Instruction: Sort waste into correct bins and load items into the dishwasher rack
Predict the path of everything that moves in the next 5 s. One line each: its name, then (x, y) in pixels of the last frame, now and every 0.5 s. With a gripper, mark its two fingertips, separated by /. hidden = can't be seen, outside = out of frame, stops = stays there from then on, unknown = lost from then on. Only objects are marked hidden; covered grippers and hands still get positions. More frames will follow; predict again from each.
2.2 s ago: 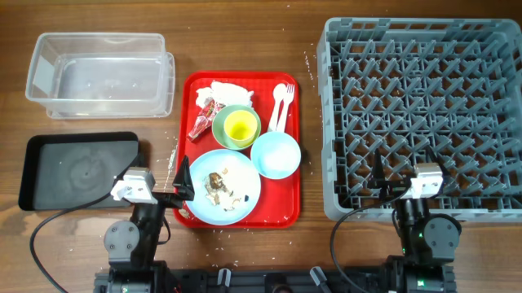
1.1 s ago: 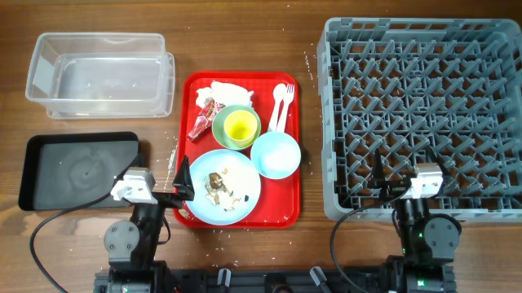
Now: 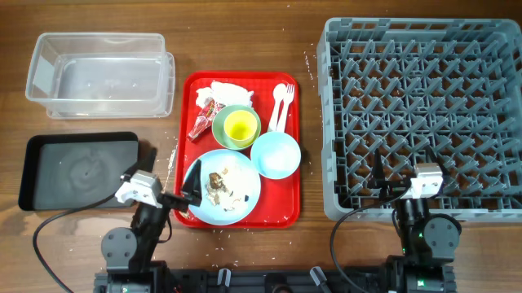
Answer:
large white napkin: (230, 94) (230, 94) (230, 94) (230, 94) (230, 94) (230, 94) (231, 94) (198, 60) (82, 37) hidden (95, 79)
small crumpled white napkin: (210, 96) (210, 96) (210, 96) (210, 96) (210, 96) hidden hidden (201, 77) stops
red snack wrapper: (204, 119) (204, 119) (204, 119) (204, 119) (204, 119) (203, 120) (202, 122) (196, 127) stops
robot's left gripper: (155, 149)/(196, 160) (157, 130)/(200, 149) (183, 81)/(218, 75) (184, 82)/(225, 71) (197, 96)/(221, 86) (200, 97)/(212, 92) (205, 99)/(205, 99) (178, 49)/(178, 49) (83, 27)/(83, 27) (98, 68)/(121, 43) (197, 48)/(217, 42)

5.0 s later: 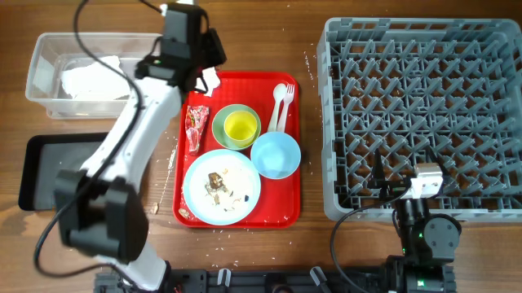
small crumpled white napkin: (199, 77) hidden hidden hidden hidden (95, 85) (95, 85) (95, 85) (95, 85) (95, 85) hidden
robot's left gripper: (197, 48)/(217, 42) (200, 79)/(217, 75) (208, 83)/(208, 83) (160, 25)/(160, 25) (113, 58)/(144, 34) (188, 104)/(219, 93) (184, 133)/(207, 124) (187, 138)/(207, 129) (194, 136)/(205, 133) (193, 79)/(193, 79) (88, 70)/(107, 46)

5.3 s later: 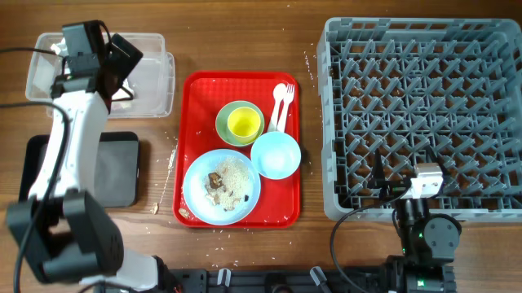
robot's left gripper: (104, 82)/(129, 51) (84, 145)/(105, 104) stops
robot's right gripper: (378, 150)/(425, 147) (378, 150)/(425, 147) (378, 150)/(425, 147) (378, 150)/(425, 147) (378, 150)/(425, 147) (378, 150)/(425, 147) (378, 150)/(425, 147) (378, 150)/(425, 147) (375, 148)/(426, 138) (344, 174)/(390, 147) (343, 188)/(393, 163)

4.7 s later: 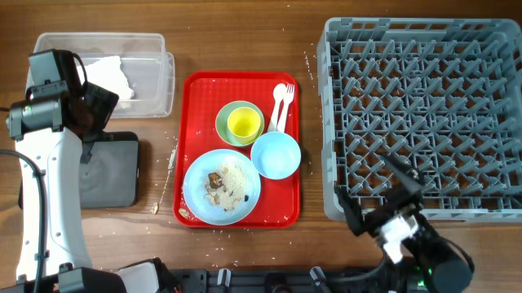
yellow cup: (244, 124) (244, 124) (244, 124) (244, 124) (244, 124) hidden hidden hidden (370, 60) (362, 78) (363, 88)
robot's right gripper: (336, 188)/(380, 158) (346, 163)/(398, 129) (306, 154)/(310, 90) (260, 67)/(295, 47) (205, 89)/(237, 71) (214, 130)/(232, 123) (226, 130)/(237, 125) (228, 123)/(228, 123) (377, 32)/(377, 32) (364, 80)/(364, 80) (371, 82)/(372, 86)

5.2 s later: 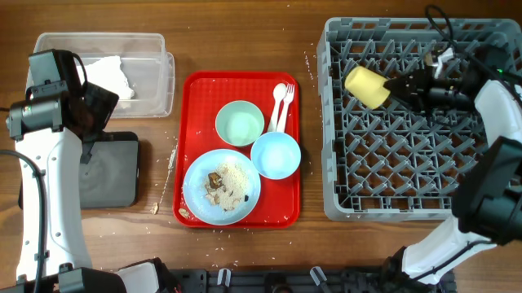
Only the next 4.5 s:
yellow cup: (367, 87) (370, 97) (374, 103) (372, 100) (371, 100) (374, 105) stops
robot's right gripper: (387, 85)/(389, 90) (371, 55)/(378, 58) (370, 80)/(373, 81) (389, 79)/(389, 79) (357, 62)/(358, 63) (377, 87)/(378, 87) (365, 67)/(375, 71) (238, 104)/(262, 98) (186, 116)/(221, 98) (187, 114)/(223, 96)

